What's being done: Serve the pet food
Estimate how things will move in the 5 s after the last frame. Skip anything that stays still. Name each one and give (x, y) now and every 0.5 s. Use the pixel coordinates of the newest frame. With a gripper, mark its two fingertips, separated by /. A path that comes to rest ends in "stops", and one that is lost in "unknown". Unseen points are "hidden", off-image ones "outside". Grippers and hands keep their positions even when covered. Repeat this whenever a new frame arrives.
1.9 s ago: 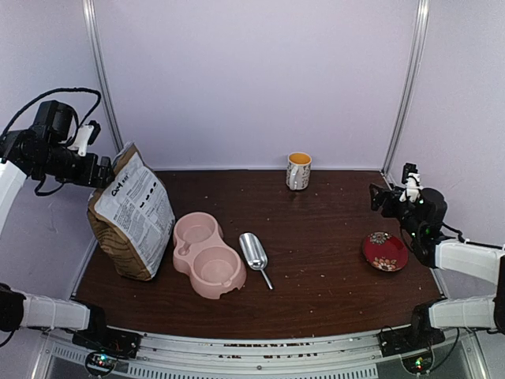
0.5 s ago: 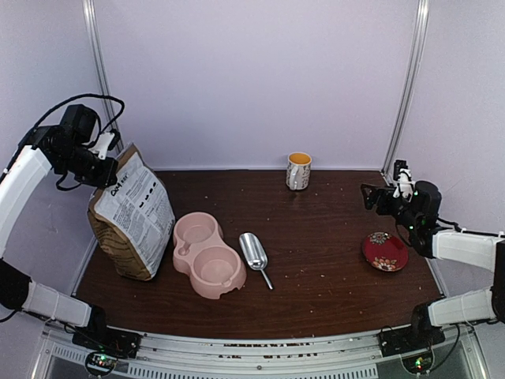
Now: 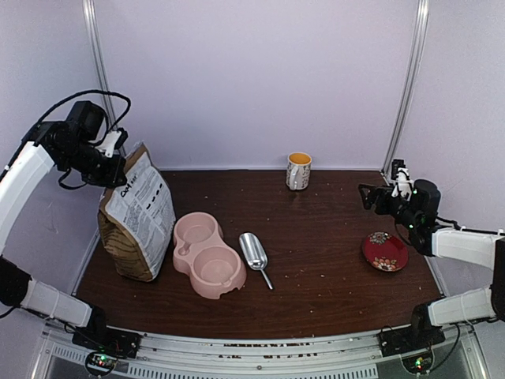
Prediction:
brown and white pet food bag: (137, 216) (158, 219) (156, 223) (152, 226) (136, 226) (129, 227) stops
pink double pet bowl: (208, 256) (215, 257) (236, 259) (257, 261) stops
metal scoop: (255, 256) (256, 256) (274, 253) (292, 251) (292, 251) (292, 251) (292, 251) (292, 251) (292, 251) (294, 247) (304, 224)
robot's left gripper: (126, 182)/(126, 182) (161, 180)/(161, 180) (188, 174)/(188, 174) (141, 184)/(141, 185) (119, 191)/(120, 191) (110, 159)/(138, 171) (111, 161)/(141, 174) (120, 157)/(147, 170) (137, 163)/(161, 178) (139, 165)/(162, 180) (146, 165)/(168, 178)
robot's right gripper: (360, 186)/(382, 187) (359, 187)/(380, 188) (358, 188)/(380, 189) (355, 190)/(376, 191) (354, 189)/(375, 191) (338, 212)/(363, 211) (313, 246)/(336, 242) (291, 243)/(305, 242) (285, 247)/(293, 248) (286, 247)/(286, 247) (298, 226)/(298, 226)

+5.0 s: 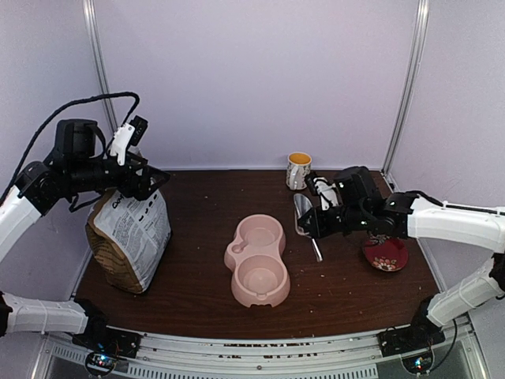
metal scoop: (305, 221) (314, 207) (296, 208) (269, 209) (260, 213) (263, 219) (289, 238) (312, 261) (312, 270) (318, 272) (320, 272)
robot's left gripper: (147, 164)/(169, 177) (183, 151)/(200, 162) (214, 175)/(223, 180) (227, 196)/(232, 198) (234, 200)/(236, 201) (236, 203)/(238, 203) (224, 199)/(232, 201) (149, 158)/(170, 168) (92, 166)/(119, 177) (101, 197)/(119, 206) (120, 205)/(120, 205)
robot's right gripper: (299, 223)/(299, 223) (308, 212)/(308, 212) (292, 213)/(292, 213) (262, 223)/(262, 223) (253, 229)/(253, 229) (256, 233)/(256, 233) (288, 241)/(288, 241) (306, 271)/(306, 271) (301, 280)/(307, 277) (289, 270)/(310, 258) (291, 257)/(313, 245)

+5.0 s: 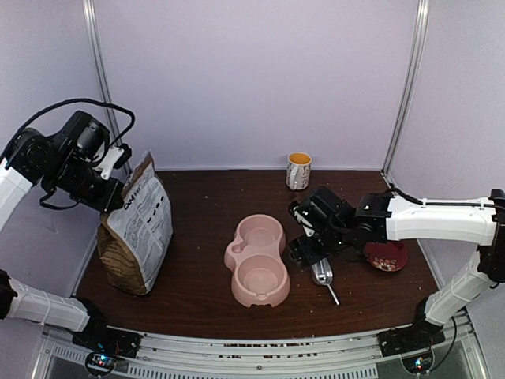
brown and white pet food bag: (136, 229) (172, 238) (182, 241) stops
robot's left gripper: (122, 205)/(122, 205) (159, 207)/(159, 207) (164, 174)/(175, 177) (131, 146)/(148, 151) (147, 160)/(158, 165) (167, 175)/(175, 178) (170, 184)/(177, 188) (173, 187)/(176, 189) (173, 191)/(175, 192) stops
robot's right gripper: (292, 256)/(314, 244) (300, 243)/(324, 231) (304, 222)/(337, 213) (309, 182)/(342, 188) (219, 160)/(253, 168) (196, 172)/(226, 178) (191, 170)/(220, 176) (189, 172)/(218, 177) (177, 184)/(200, 190) (179, 188)/(187, 190) (178, 190)/(178, 190)

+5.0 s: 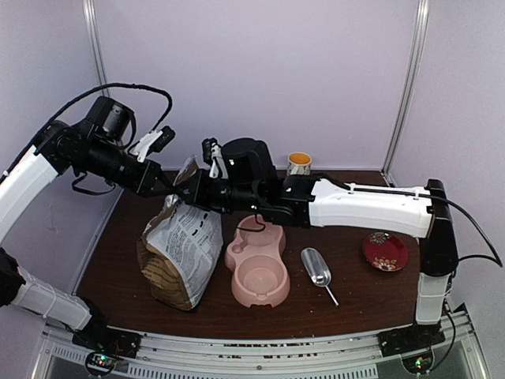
robot's left gripper: (173, 192)/(174, 192) (174, 192)/(174, 192) (168, 189)/(176, 192) (168, 181)/(178, 185) (171, 181)/(179, 184) (172, 180)/(179, 183) (174, 180)/(180, 182) (177, 175)/(185, 178) (180, 176)/(184, 178) (185, 179)/(185, 179) (184, 179)/(184, 179)
robot's right gripper: (178, 190)/(178, 190) (184, 193)/(184, 193) (180, 191)/(191, 194) (181, 170)/(199, 173) (182, 175)/(200, 178) (182, 175)/(193, 177) (186, 180)/(186, 180) (189, 180)/(193, 181) (188, 160)/(198, 163) (185, 168)/(199, 171) (183, 170)/(194, 173)

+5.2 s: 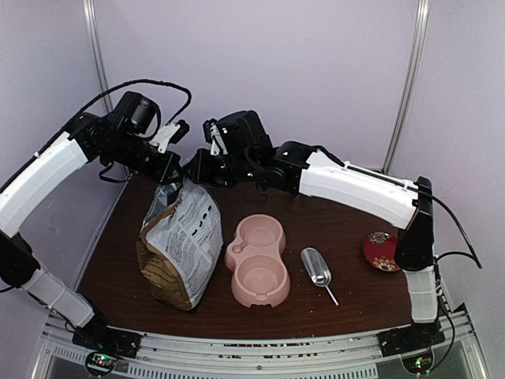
robot's left gripper: (184, 179)/(184, 179) (183, 179)/(183, 179) (178, 178)/(178, 178) (161, 175)/(171, 180) (149, 184)/(160, 190) (150, 189)/(161, 195) (163, 201)/(164, 201) (141, 190)/(141, 190) (134, 186)/(148, 194) (134, 201)/(150, 209) (142, 210)/(155, 216)
robot's right gripper: (186, 173)/(190, 174) (198, 174)/(198, 174) (210, 180)/(210, 180) (188, 168)/(209, 169) (176, 189)/(195, 190) (183, 193)/(186, 193) (185, 193)/(185, 193) (199, 198)/(199, 198) (187, 192)/(205, 190) (170, 198)/(199, 194) (167, 200)/(195, 199)

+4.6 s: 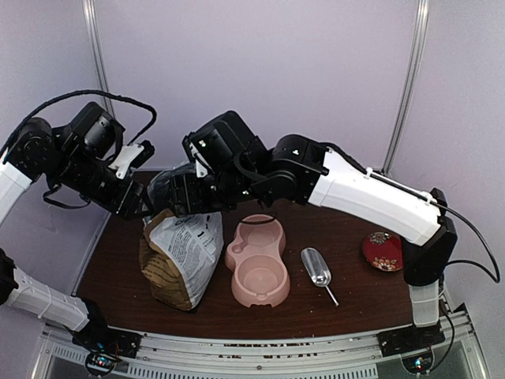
brown and white pet food bag: (181, 237) (181, 237) (182, 236) (183, 236) (183, 236) (181, 235) (181, 235) (182, 235) (188, 236) (196, 239) (198, 238)
pink double pet bowl: (258, 261) (258, 261) (258, 261) (258, 261) (258, 261) (258, 261) (258, 261) (258, 261) (263, 263) (274, 266) (279, 267)
robot's left gripper: (136, 205)/(152, 212) (143, 212)/(155, 216) (144, 213)/(152, 216) (144, 212)/(149, 214) (141, 203)/(150, 207) (137, 192)/(154, 201) (156, 194)/(157, 194) (161, 195)/(161, 196) (160, 193)/(160, 193) (157, 188)/(157, 188) (155, 183)/(163, 188)
robot's right gripper: (169, 200)/(198, 197) (167, 197)/(194, 196) (185, 198)/(185, 198) (198, 200)/(198, 200) (203, 200)/(215, 197) (189, 167)/(220, 160) (180, 169)/(206, 164) (190, 179)/(197, 178) (206, 180)/(206, 180) (234, 195)/(234, 195) (235, 195)/(241, 193)

